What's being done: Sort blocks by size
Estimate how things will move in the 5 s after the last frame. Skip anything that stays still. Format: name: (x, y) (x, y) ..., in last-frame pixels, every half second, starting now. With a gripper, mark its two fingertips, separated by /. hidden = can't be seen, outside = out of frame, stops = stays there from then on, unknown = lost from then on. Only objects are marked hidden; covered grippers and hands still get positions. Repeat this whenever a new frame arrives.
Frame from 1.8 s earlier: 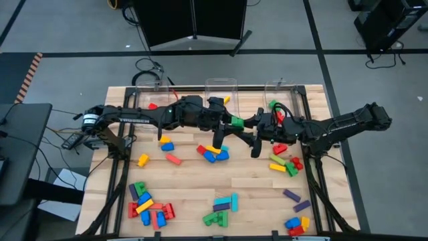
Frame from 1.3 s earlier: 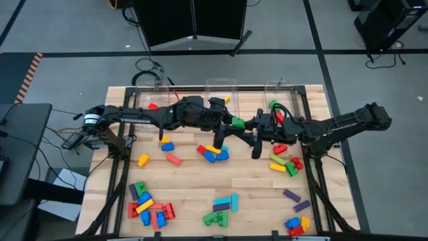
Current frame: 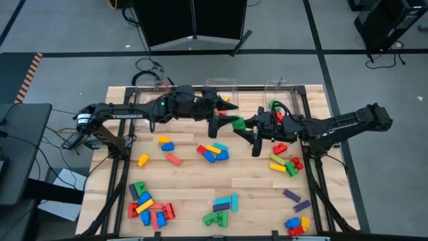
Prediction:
large green notched block: (239, 124) (254, 104) (271, 89) hidden (284, 98) (283, 102) (282, 107) stops
robot's left gripper: (237, 106)/(238, 117) (221, 113)/(224, 122) (211, 120)/(213, 131) (205, 136)/(206, 147) (199, 143)/(200, 154) (199, 144)/(199, 155) (199, 144)/(199, 155) (199, 144)/(199, 155) (199, 142)/(200, 153) stops
robot's right gripper: (234, 131)/(235, 124) (250, 111)/(252, 106) (271, 90)/(277, 87) (281, 96)/(287, 95) (279, 101)/(285, 100) (279, 107)/(286, 105) (279, 110)/(286, 109) (278, 111)/(287, 108) (281, 101)/(290, 99) (285, 109)/(290, 107) (259, 121)/(261, 117)

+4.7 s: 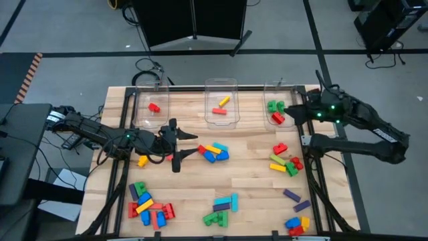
robot's left gripper: (198, 137)/(200, 149) (197, 139)/(198, 151) (194, 142)/(195, 153) (188, 144)/(190, 155) (203, 175)/(205, 186) (217, 200)/(219, 211) (213, 215)/(215, 226) (210, 214)/(213, 224) (210, 215)/(212, 222) (210, 219)/(210, 220) (208, 197)/(209, 198)
robot's right gripper: (281, 111)/(286, 108) (253, 137)/(255, 134) (254, 159)/(256, 156) (265, 165)/(266, 163) (273, 164)/(274, 162) (277, 168)/(278, 166) (278, 170)/(279, 168) (277, 170)/(278, 167) (277, 169)/(277, 166) (276, 169)/(277, 167) (272, 170)/(273, 167)

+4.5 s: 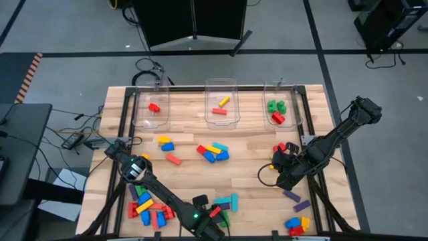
large green notched block: hidden hidden hidden hidden (259, 118) (265, 119) (269, 124) (271, 124) (272, 124) (274, 122) (276, 114)
robot's left gripper: (210, 219)/(210, 220) (208, 197)/(209, 198) (222, 152)/(222, 153) (252, 126)/(252, 127) (264, 121)/(264, 122) (267, 122)/(267, 123) (271, 126)/(271, 127) (273, 127)/(273, 127) (273, 125)/(273, 129) (271, 118)/(269, 123) (257, 108)/(257, 112)
robot's right gripper: (276, 169)/(277, 167) (272, 170)/(273, 167) (269, 172)/(269, 170) (273, 159)/(274, 157) (268, 142)/(270, 141) (266, 141)/(271, 136) (262, 133)/(269, 124) (260, 130)/(264, 125) (260, 131)/(263, 126) (262, 129)/(265, 124) (269, 119)/(272, 116)

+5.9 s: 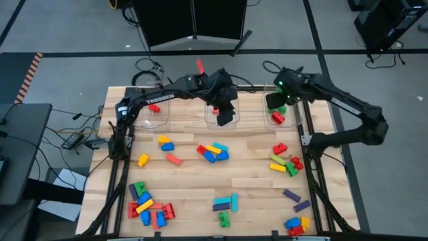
large green notched block: (280, 91) hidden (276, 108) (276, 110) stops
robot's left gripper: (233, 110)/(234, 114) (215, 117)/(217, 122) (194, 110)/(196, 115) (183, 118)/(186, 122) (181, 127)/(184, 131) (186, 145)/(190, 149) (186, 146)/(190, 150) (188, 148)/(192, 152) stops
robot's right gripper: (277, 102)/(283, 100) (274, 112)/(280, 110) (274, 117)/(280, 117) (272, 117)/(281, 115) (272, 103)/(282, 101) (281, 117)/(285, 111) (277, 148)/(279, 140) (280, 167)/(281, 158) (279, 171)/(280, 163) (278, 173)/(278, 165) (277, 172)/(278, 166)

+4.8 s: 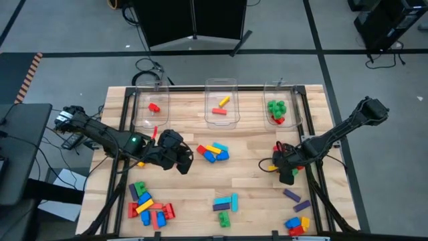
yellow bar block: (276, 168) (275, 167) (264, 153) (253, 140) (225, 106) (221, 107) (220, 120) stops
robot's left gripper: (190, 149)/(193, 152) (191, 149)/(194, 153) (191, 148)/(194, 153) (182, 147)/(183, 153) (170, 140)/(171, 146) (165, 139)/(165, 145) (162, 137)/(162, 144) stops
robot's right gripper: (277, 173)/(278, 166) (277, 171)/(277, 167) (269, 171)/(269, 166) (252, 144)/(253, 139) (222, 109)/(225, 105) (222, 114)/(225, 111) (220, 119)/(224, 116) (220, 109)/(225, 104) (226, 103)/(232, 98) (227, 128)/(230, 121) (225, 158)/(229, 146)

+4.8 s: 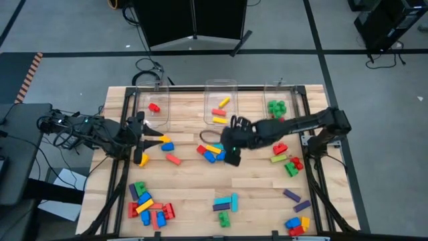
blue studded block: (222, 155) (222, 155) (222, 155) (222, 155) hidden (214, 145) (202, 135) (198, 132) (196, 132) stops
teal bar block: (221, 147) (221, 147) hidden hidden (215, 142) (212, 141) stops
robot's left gripper: (164, 135)/(164, 142) (165, 134)/(165, 141) (168, 134)/(169, 141) (172, 135)/(173, 141) (173, 135)/(174, 141) (174, 134)/(174, 140) (183, 132)/(184, 138) (194, 132)/(195, 139) stops
robot's right gripper: (226, 147)/(229, 138) (229, 161)/(232, 147) (221, 160)/(221, 146) (223, 161)/(222, 151) (224, 163)/(224, 157) (217, 156)/(217, 149) (199, 138)/(199, 130) (196, 140)/(197, 131) (196, 141)/(196, 132) (193, 137)/(193, 128) (193, 138)/(193, 129)

